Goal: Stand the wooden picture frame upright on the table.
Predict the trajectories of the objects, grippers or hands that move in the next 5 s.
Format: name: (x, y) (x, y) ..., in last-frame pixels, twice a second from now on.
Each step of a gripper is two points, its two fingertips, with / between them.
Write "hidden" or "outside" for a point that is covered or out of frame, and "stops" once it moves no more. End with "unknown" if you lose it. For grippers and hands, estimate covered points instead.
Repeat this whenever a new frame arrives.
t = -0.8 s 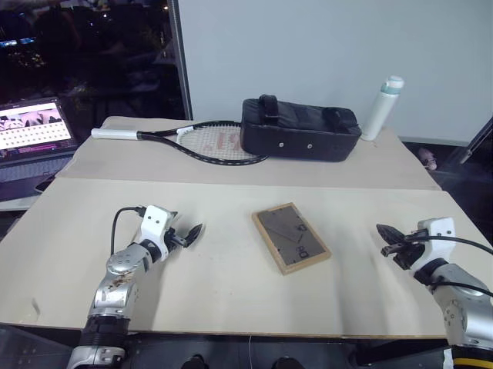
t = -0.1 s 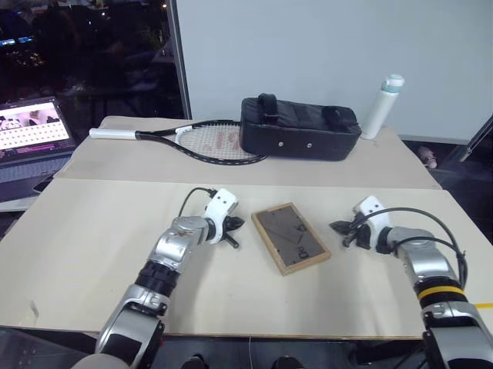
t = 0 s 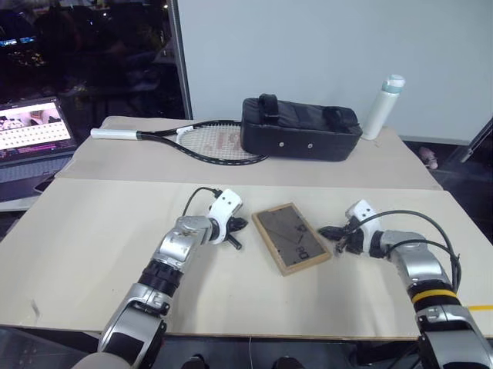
wooden picture frame: (291, 238) (277, 244) (272, 246) (270, 245) (272, 232) (276, 219) (277, 211) (256, 196) (263, 200) (263, 200) (283, 191)
left gripper: (249, 222)/(244, 219) (233, 224)/(230, 223) (248, 240)/(242, 240) (268, 255)/(261, 256) (275, 251)/(268, 253) (278, 242)/(270, 245) (273, 231)/(267, 235) (253, 207)/(246, 211) (260, 208)/(253, 212) (260, 202)/(253, 207) (250, 201)/(239, 196)
right gripper: (317, 231)/(320, 229) (314, 244)/(316, 242) (303, 253)/(306, 251) (296, 256)/(299, 254) (292, 233)/(294, 228) (284, 214)/(286, 202) (276, 231)/(279, 206) (311, 216)/(320, 188) (298, 199)/(307, 168) (290, 194)/(293, 175) (294, 200)/(298, 189)

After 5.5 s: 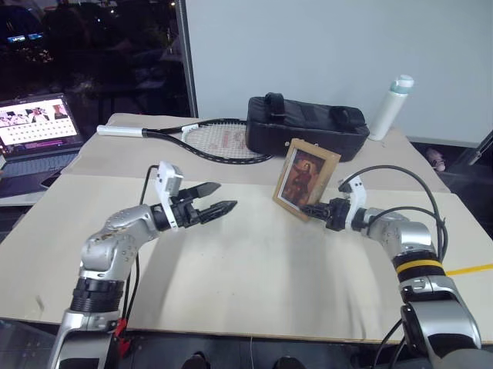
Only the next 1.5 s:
wooden picture frame: (307, 180) (303, 189) (299, 200) (297, 207)
left gripper: (237, 201)/(221, 184) (240, 218)/(223, 200) (233, 229)/(215, 211) (225, 236)/(208, 218)
right gripper: (300, 209)/(308, 205) (307, 228)/(316, 218) (317, 253)/(328, 235) (327, 266)/(340, 244)

